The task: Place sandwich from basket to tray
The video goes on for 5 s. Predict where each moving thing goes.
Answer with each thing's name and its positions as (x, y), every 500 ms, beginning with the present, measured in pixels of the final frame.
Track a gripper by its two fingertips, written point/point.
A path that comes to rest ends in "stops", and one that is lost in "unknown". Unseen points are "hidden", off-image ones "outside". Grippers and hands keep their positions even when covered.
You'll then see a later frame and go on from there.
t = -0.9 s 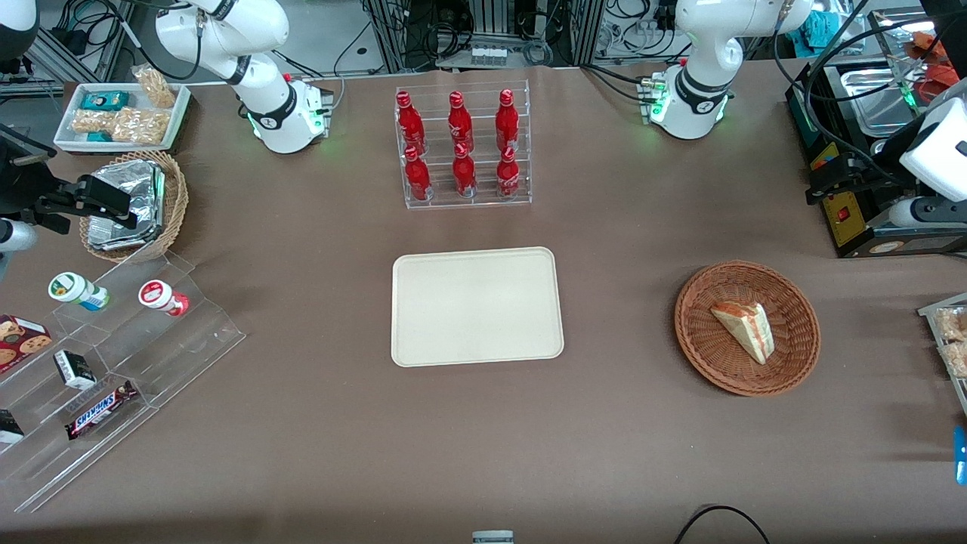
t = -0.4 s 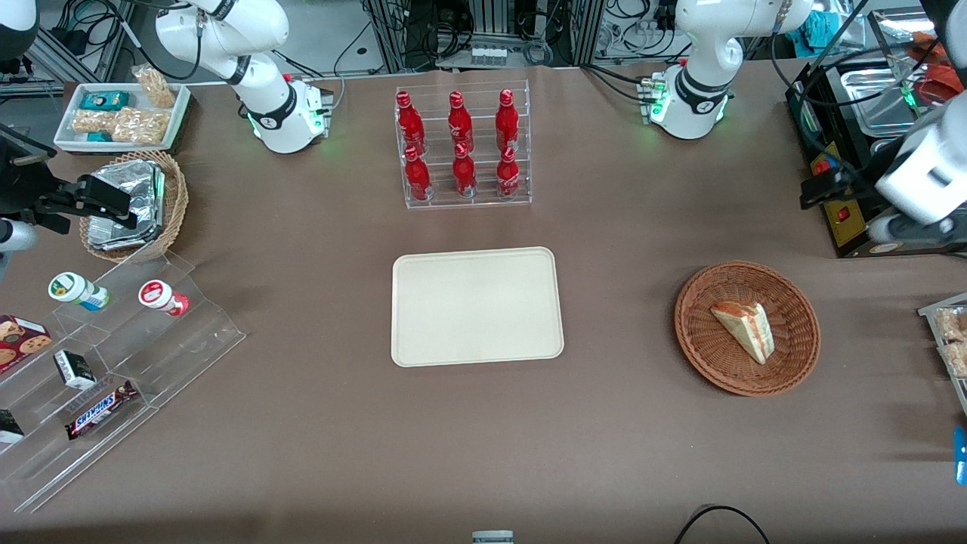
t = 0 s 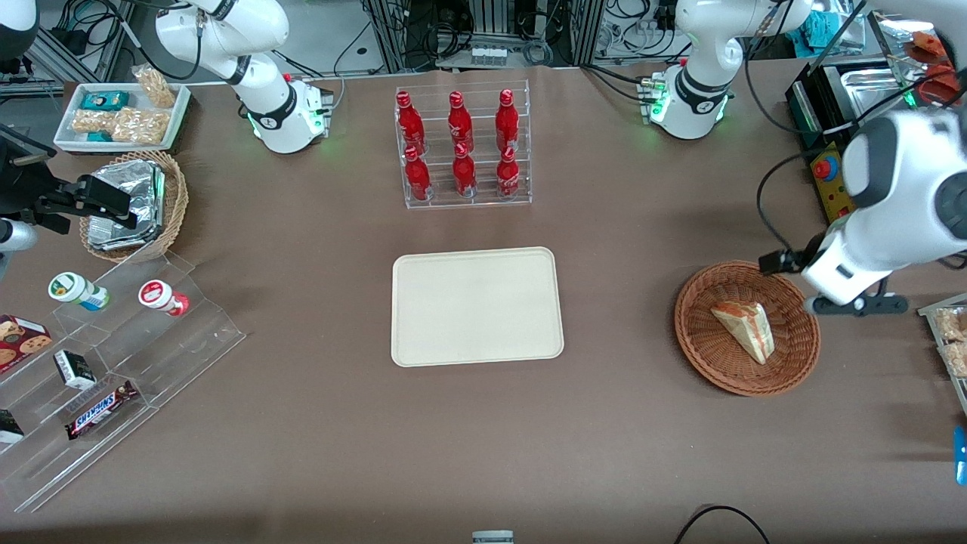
wedge sandwich: (745, 329) (745, 329) (745, 329) (748, 328) (726, 295) (600, 281) (503, 292) (474, 290) stops
gripper: (767, 270)/(819, 269) (752, 317)/(789, 293) (737, 327)/(765, 300) (738, 321)/(754, 306) (728, 288)/(737, 282) (600, 258)/(607, 256) (497, 274)/(503, 273) (468, 273)/(474, 272) (461, 276)/(482, 273) (449, 276)/(489, 270) (536, 269)/(582, 258)

